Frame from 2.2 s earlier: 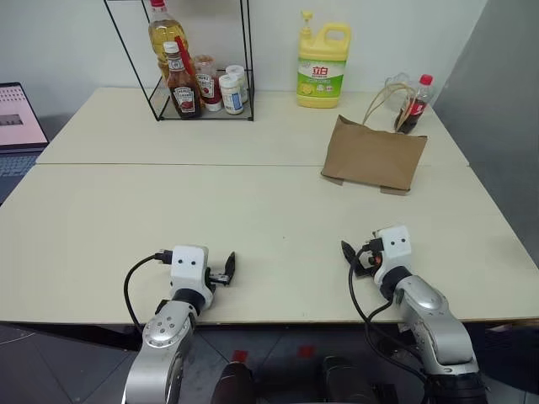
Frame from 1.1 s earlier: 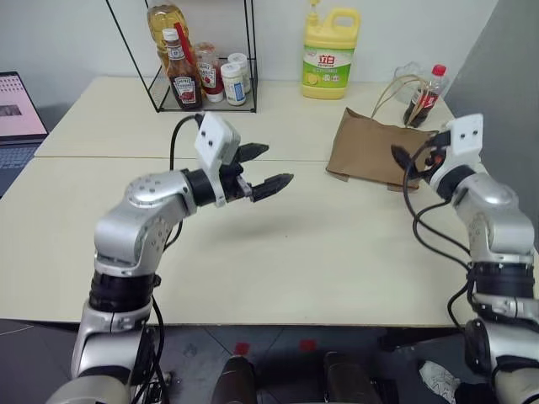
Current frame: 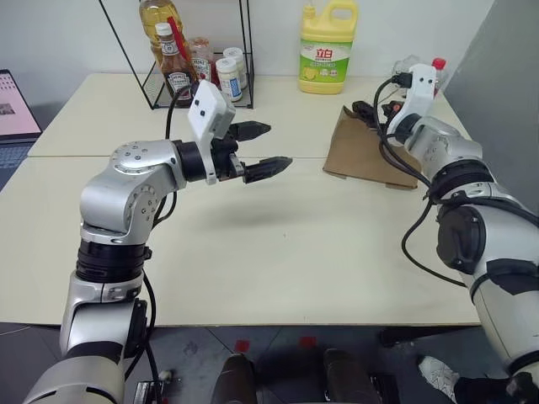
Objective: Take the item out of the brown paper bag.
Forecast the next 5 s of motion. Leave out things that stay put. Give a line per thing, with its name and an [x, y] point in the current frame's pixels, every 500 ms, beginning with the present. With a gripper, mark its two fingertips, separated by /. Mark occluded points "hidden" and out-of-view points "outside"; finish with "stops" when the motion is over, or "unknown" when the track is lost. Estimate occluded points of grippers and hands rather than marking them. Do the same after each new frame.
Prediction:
brown paper bag: [376, 146] [373, 146] [359, 145] [298, 144] [248, 160] [242, 170] [250, 172] [254, 171] stops
left gripper: [271, 127]/[293, 160] [269, 128]/[292, 161] [264, 137]/[288, 168] [236, 183]/[265, 205] [199, 206]/[237, 215] [190, 210]/[230, 218] [197, 204]/[235, 214] [202, 201]/[239, 212] [202, 191]/[236, 205] [195, 140]/[227, 157] [197, 99]/[227, 122]
right gripper: [353, 104]/[386, 98] [360, 105]/[376, 102] [348, 102]/[355, 99] [281, 91]/[286, 89] [228, 107]/[233, 105] [220, 120]/[224, 118] [229, 122]/[233, 120] [233, 126]/[248, 122] [258, 136]/[284, 127] [298, 164]/[322, 148] [303, 201]/[331, 180]

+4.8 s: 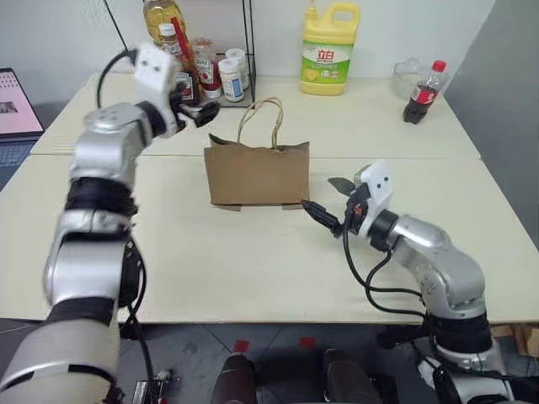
brown paper bag: [258, 172] [253, 178] [248, 210] [253, 226] [256, 225] [259, 225] [259, 225] [259, 225] [259, 225] [259, 223] [260, 220]
left gripper: [185, 85]/[220, 104] [216, 120]/[237, 149] [228, 179]/[231, 215] [231, 231]/[221, 277] [256, 247]/[245, 294] [274, 249]/[263, 298] [280, 251]/[271, 297] [288, 248]/[283, 296] [281, 249]/[273, 295] [275, 238]/[268, 271] [270, 225]/[268, 243]
right gripper: [302, 202]/[328, 179] [305, 199]/[335, 180] [323, 181]/[354, 167] [318, 210]/[344, 191] [321, 264]/[336, 232] [319, 277]/[333, 243] [318, 274]/[332, 242] [316, 274]/[330, 241] [316, 277]/[330, 244] [310, 287]/[320, 249] [303, 301]/[307, 257]

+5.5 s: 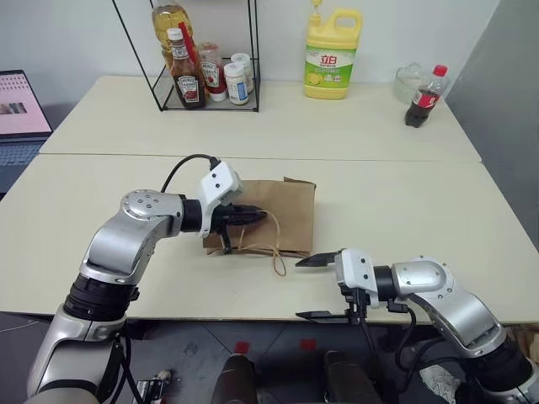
left gripper: [264, 211]/[267, 215] [266, 211]/[268, 214] [264, 195]/[266, 198] [263, 183]/[265, 186] [267, 201]/[269, 205] [270, 230]/[273, 243] [265, 233]/[266, 264] [257, 210]/[257, 249] [260, 203]/[255, 244] [266, 223]/[251, 265] [269, 234]/[252, 274]
right gripper: [296, 315]/[295, 265] [272, 295]/[273, 262] [271, 283]/[271, 279] [278, 283]/[278, 279] [277, 272]/[277, 260] [292, 264]/[294, 229] [306, 249]/[311, 218] [297, 257]/[302, 226] [278, 268]/[282, 235] [269, 268]/[274, 234] [270, 263]/[275, 231]

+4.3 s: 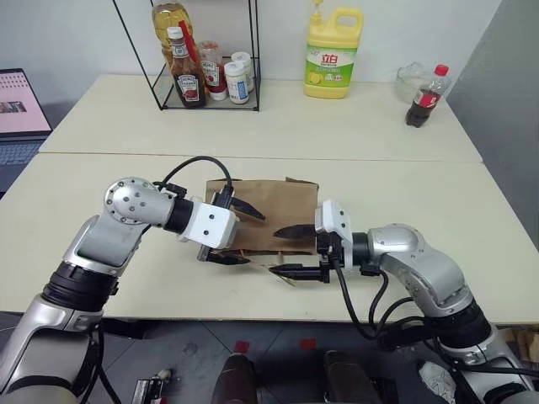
brown paper bag: [261, 218] [261, 218] [261, 216] [261, 215] [261, 215] [261, 215] [262, 215] [264, 210] [269, 203] [267, 195] [266, 189]
left gripper: [265, 219]/[251, 261] [268, 230]/[252, 270] [269, 245]/[260, 263] [270, 250]/[268, 254] [270, 248]/[269, 252] [270, 248]/[268, 252] [271, 244]/[270, 247] [272, 222]/[272, 226] [277, 193]/[278, 197] [266, 149]/[267, 153] [262, 125]/[263, 129]
right gripper: [269, 269]/[273, 235] [270, 265]/[275, 232] [282, 270]/[286, 236] [288, 272]/[292, 238] [290, 271]/[294, 242] [287, 273]/[290, 249] [277, 268]/[279, 257] [283, 267]/[285, 261] [288, 271]/[289, 268] [294, 274]/[294, 264] [315, 276]/[315, 247]

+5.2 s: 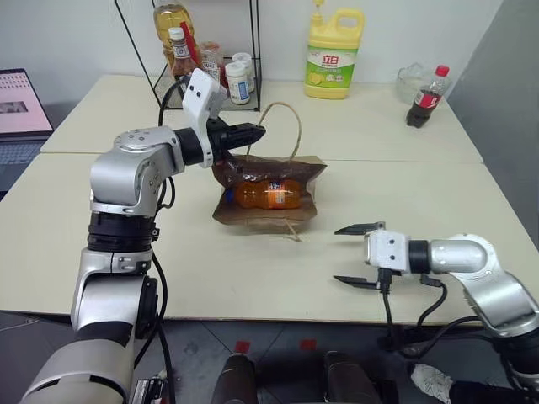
brown paper bag: [267, 189] [264, 184] [262, 176] [266, 195] [269, 196] [271, 193] [271, 189] stops
left gripper: [264, 128]/[265, 131] [266, 129]/[268, 132] [265, 126]/[267, 130] [263, 130]/[264, 133] [266, 133]/[268, 136] [269, 135]/[270, 138] [269, 136]/[271, 139] [268, 138]/[269, 142] [265, 139]/[267, 142] stops
right gripper: [333, 276]/[334, 233] [272, 203]/[288, 172] [248, 189]/[251, 186] [283, 266]/[285, 263] [293, 276]/[294, 261] [299, 260]/[302, 231] [306, 164]/[317, 152] [289, 124]/[301, 122] [294, 119]/[305, 118] [318, 102]/[329, 102] [297, 132]/[309, 130]

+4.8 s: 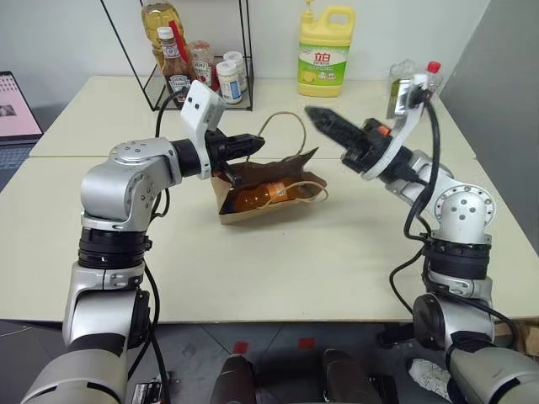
brown paper bag: [269, 188] [268, 189] [268, 190] [266, 189] [267, 190] [268, 191] [269, 193] [270, 195] [271, 197] [277, 198] [285, 198]
orange soda bottle: [267, 195] [267, 198] [267, 200] [267, 199] [267, 200] [268, 201] [268, 202] [270, 205] [276, 210] [321, 197] [392, 171]
right gripper: [305, 109]/[317, 109] [286, 167]/[296, 163] [264, 187]/[270, 181] [253, 191]/[255, 186] [248, 205]/[251, 200] [237, 193]/[247, 182] [255, 211]/[258, 185] [263, 221]/[264, 189] [273, 227]/[274, 193] [315, 213]/[326, 182] [380, 185]/[406, 162]

